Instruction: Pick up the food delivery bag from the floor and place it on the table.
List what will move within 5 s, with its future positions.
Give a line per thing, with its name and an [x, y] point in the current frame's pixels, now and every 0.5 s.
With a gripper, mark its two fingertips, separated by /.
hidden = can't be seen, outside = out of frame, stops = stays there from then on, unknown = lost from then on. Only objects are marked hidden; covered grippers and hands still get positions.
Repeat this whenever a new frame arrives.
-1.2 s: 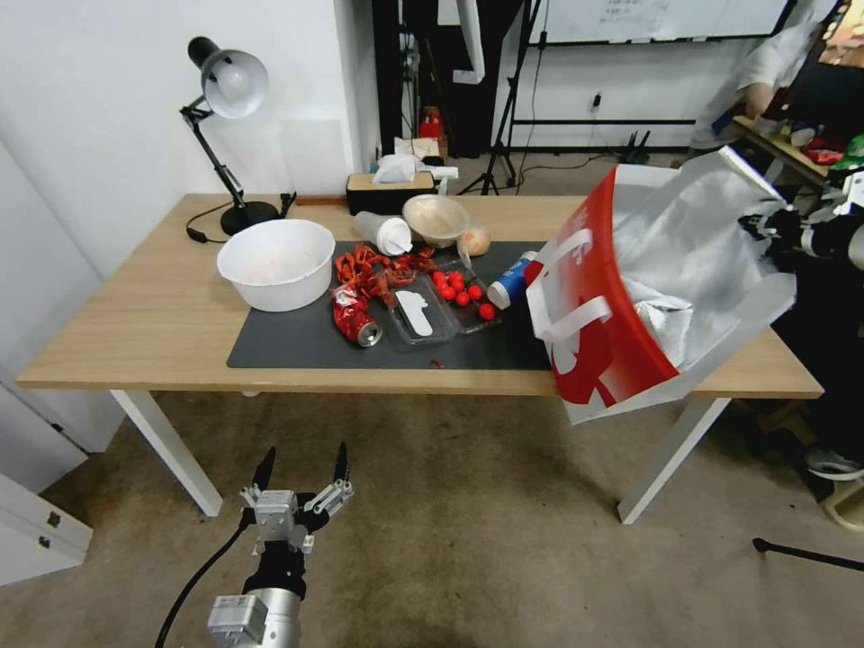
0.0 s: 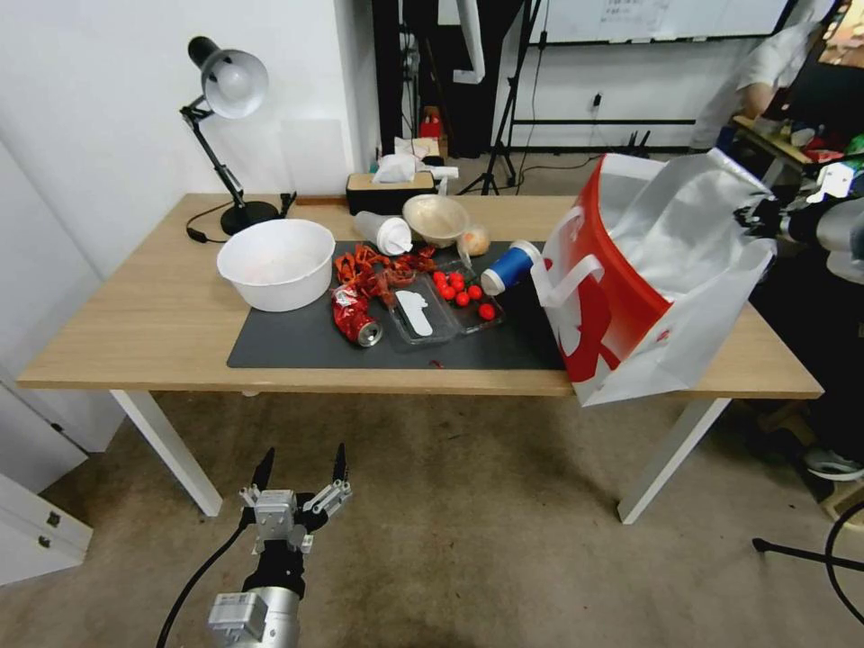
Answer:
red and white delivery bag: [648, 275] [657, 269] [660, 265] [660, 261] stops
robot's right gripper: [742, 212]/[742, 212] [751, 207]/[750, 207] [746, 213]/[746, 213] [752, 207]/[752, 207] [738, 213]/[738, 213] [741, 220]/[732, 217] [768, 212]/[729, 197] [786, 205]/[727, 182] [806, 188]/[744, 166] [844, 180]/[763, 171] [796, 199]/[714, 196]

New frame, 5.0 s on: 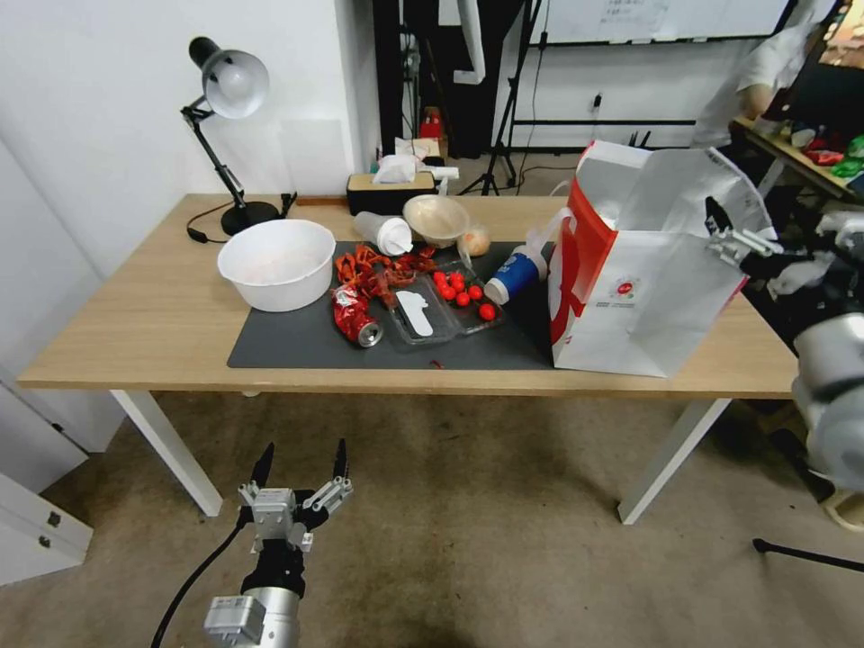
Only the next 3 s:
robot's right gripper: [796, 199]/[714, 196] [740, 274]/[657, 276] [708, 359]/[627, 356] [663, 399]/[586, 397] [632, 423]/[559, 422] [630, 422]/[556, 422] [624, 424]/[551, 425]

